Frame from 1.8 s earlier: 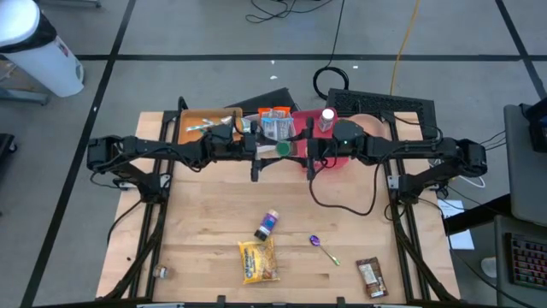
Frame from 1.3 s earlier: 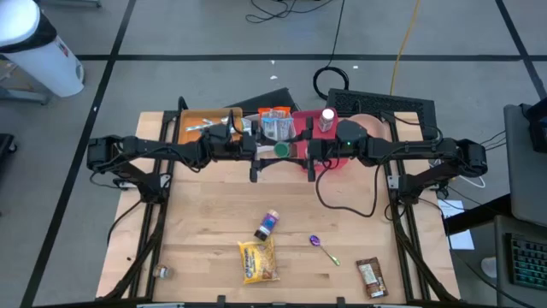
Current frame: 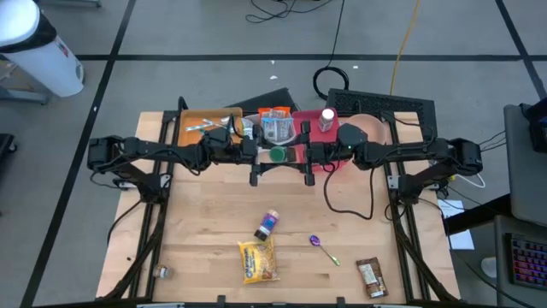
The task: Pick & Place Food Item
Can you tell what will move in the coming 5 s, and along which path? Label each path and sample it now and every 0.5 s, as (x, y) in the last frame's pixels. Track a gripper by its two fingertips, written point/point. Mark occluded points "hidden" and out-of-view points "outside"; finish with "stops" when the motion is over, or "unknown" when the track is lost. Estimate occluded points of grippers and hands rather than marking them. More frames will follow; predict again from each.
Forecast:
green-capped spice bottle: (278, 155) (278, 154) (278, 154) (278, 153) (277, 153) (277, 153) (274, 148) (279, 149) (287, 154) (293, 157) (293, 158)
robot's left gripper: (285, 151)/(284, 165) (287, 147)/(288, 167) (288, 143)/(290, 166) (294, 148)/(295, 161) (294, 144)/(295, 166) (293, 145)/(295, 159) (284, 137)/(287, 150) (278, 138)/(281, 150) (286, 142)/(288, 154) stops
robot's right gripper: (278, 159)/(277, 146) (278, 157)/(278, 144) (279, 159)/(278, 146) (279, 160)/(278, 147) (278, 161)/(277, 148) (278, 161)/(277, 148) (286, 164)/(285, 137) (292, 160)/(294, 137) (292, 164)/(294, 141) (289, 166)/(290, 143) (289, 163)/(289, 147)

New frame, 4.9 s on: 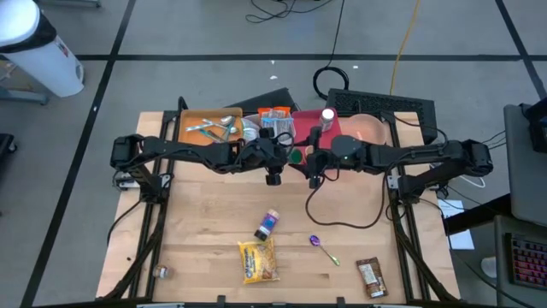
green-capped spice bottle: (293, 157) (293, 158) (296, 154) (311, 136) (325, 124) (328, 132) (330, 140) (329, 145) (329, 150) stops
robot's left gripper: (288, 145)/(290, 158) (288, 146)/(290, 158) (285, 138)/(289, 160) (277, 147)/(278, 165) (277, 151)/(276, 168) (275, 165)/(271, 180) (275, 171)/(272, 186) stops
robot's right gripper: (289, 163)/(289, 146) (289, 161)/(289, 149) (292, 157)/(292, 145) (306, 140)/(308, 129) (320, 126)/(324, 116) (324, 135)/(328, 126) (326, 141)/(330, 133) (329, 148)/(332, 140) (328, 155)/(331, 147) stops

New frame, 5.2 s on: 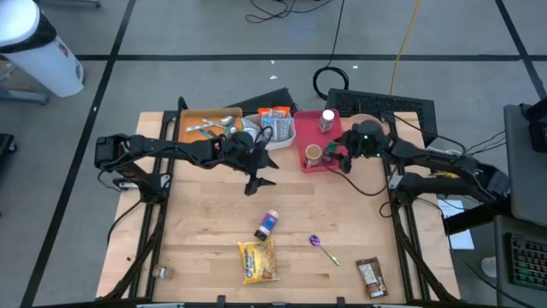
iridescent purple spoon: (323, 249) (323, 249) (323, 249) (323, 249) (323, 249) (323, 249) (323, 249) (323, 249) (325, 254) (326, 258) (327, 259)
robot's left gripper: (279, 168)/(276, 184) (292, 142)/(292, 159) (292, 141)/(292, 159) (287, 176)/(286, 192) (279, 208)/(276, 223) (272, 237)/(266, 253) (266, 251)/(259, 267) stops
robot's right gripper: (328, 154)/(333, 141) (328, 152)/(329, 138) (325, 176)/(320, 159) (308, 199)/(304, 183) (315, 229)/(310, 214) (315, 227)/(313, 214) (308, 242)/(307, 230) (311, 251)/(309, 239) (311, 247)/(311, 243) (311, 247)/(310, 244) (314, 254)/(312, 248)

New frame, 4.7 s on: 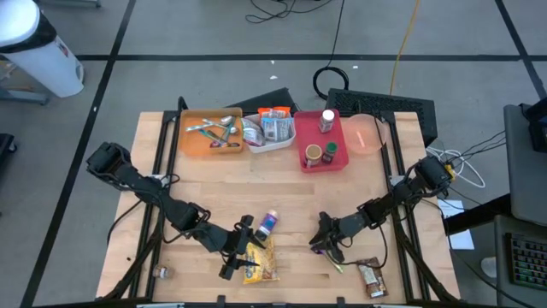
robot's right gripper: (312, 251)/(311, 246) (315, 253)/(313, 247) (318, 252)/(317, 245) (322, 254)/(321, 251) (318, 250)/(317, 245) (324, 255)/(323, 247) stops

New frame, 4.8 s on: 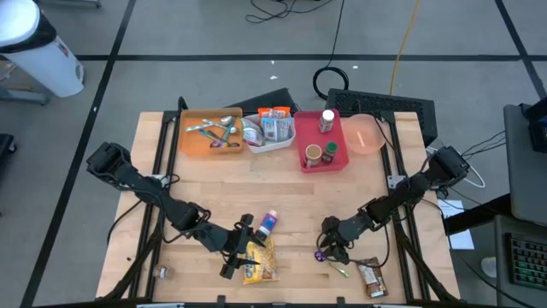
iridescent purple spoon: (330, 264) (325, 258) (321, 252) (309, 238) (297, 228) (296, 224) (295, 222) (294, 220) (294, 219) (293, 217) (285, 209)
robot's left gripper: (266, 248)/(261, 264) (266, 248)/(261, 264) (266, 248)/(261, 264) (269, 237)/(265, 254) (284, 214)/(285, 230) (289, 211)/(289, 227) (291, 204)/(292, 220) (291, 208)/(292, 214) (292, 210)/(292, 210) (292, 209)/(292, 209) (289, 204)/(289, 204)
robot's right gripper: (323, 256)/(322, 248) (321, 258)/(321, 252) (321, 253)/(321, 253) (299, 230)/(299, 230) (291, 221)/(291, 221) (290, 217)/(290, 217) (289, 217)/(289, 217) (289, 215)/(289, 215) (289, 215)/(289, 215) (290, 219)/(289, 213) (291, 221)/(289, 205)

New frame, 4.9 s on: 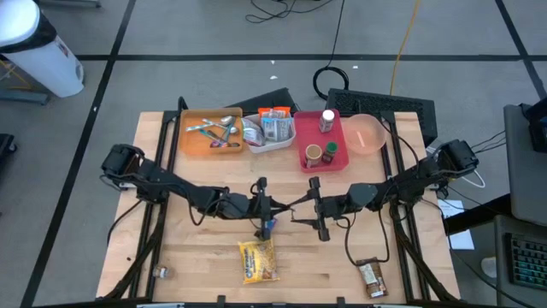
iridescent purple spoon: (291, 213) (259, 191) (235, 176) (224, 160) (218, 137) (220, 124) (224, 123) (228, 127) (230, 129) stops
robot's left gripper: (291, 207)/(291, 207) (262, 188)/(262, 188) (229, 170)/(229, 170) (220, 158)/(220, 158) (218, 135)/(218, 135) (219, 120)/(219, 120) (221, 118)/(221, 118) (225, 119)/(225, 120) (225, 121)/(227, 124) (226, 117)/(232, 124) (218, 116)/(223, 125)
robot's right gripper: (291, 221)/(289, 206) (291, 220)/(289, 204) (290, 217)/(288, 201) (287, 207)/(286, 193) (286, 194)/(285, 180) (286, 189)/(286, 175) stops

